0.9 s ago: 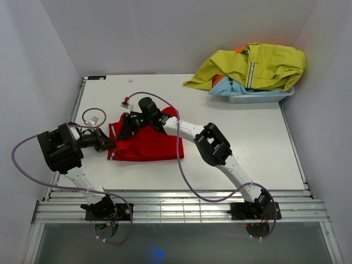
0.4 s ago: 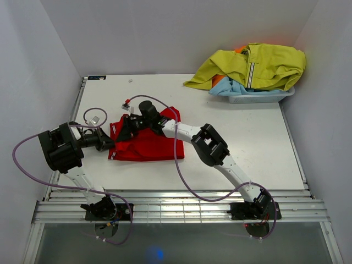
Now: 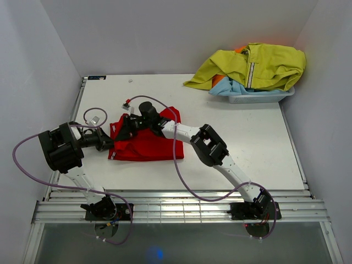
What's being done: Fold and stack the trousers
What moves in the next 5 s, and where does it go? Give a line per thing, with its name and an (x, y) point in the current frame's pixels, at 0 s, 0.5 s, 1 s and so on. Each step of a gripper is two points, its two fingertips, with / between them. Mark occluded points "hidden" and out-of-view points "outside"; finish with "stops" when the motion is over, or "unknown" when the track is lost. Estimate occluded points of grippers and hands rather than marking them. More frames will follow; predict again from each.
red trousers: (147, 138) (139, 138) (139, 138) (139, 138) (134, 139) (130, 139) (127, 132) (112, 102) (109, 87) stops
robot's left gripper: (119, 144)/(119, 144) (104, 145)/(112, 136) (83, 143)/(91, 135) (110, 136)/(115, 134) (93, 140)/(102, 135) (111, 132)/(128, 133) (120, 149)/(136, 147) (104, 112)/(118, 110) (105, 91)/(118, 90) (104, 93)/(118, 92) (107, 105)/(123, 107)
robot's right gripper: (114, 140)/(114, 140) (111, 137)/(115, 137) (114, 142)/(118, 142) (155, 123)/(158, 121) (165, 145)/(170, 143) (197, 121)/(206, 117) (210, 123)/(221, 119) (211, 123)/(223, 120) (212, 125)/(223, 122) (217, 122)/(230, 118) (238, 124)/(254, 119)

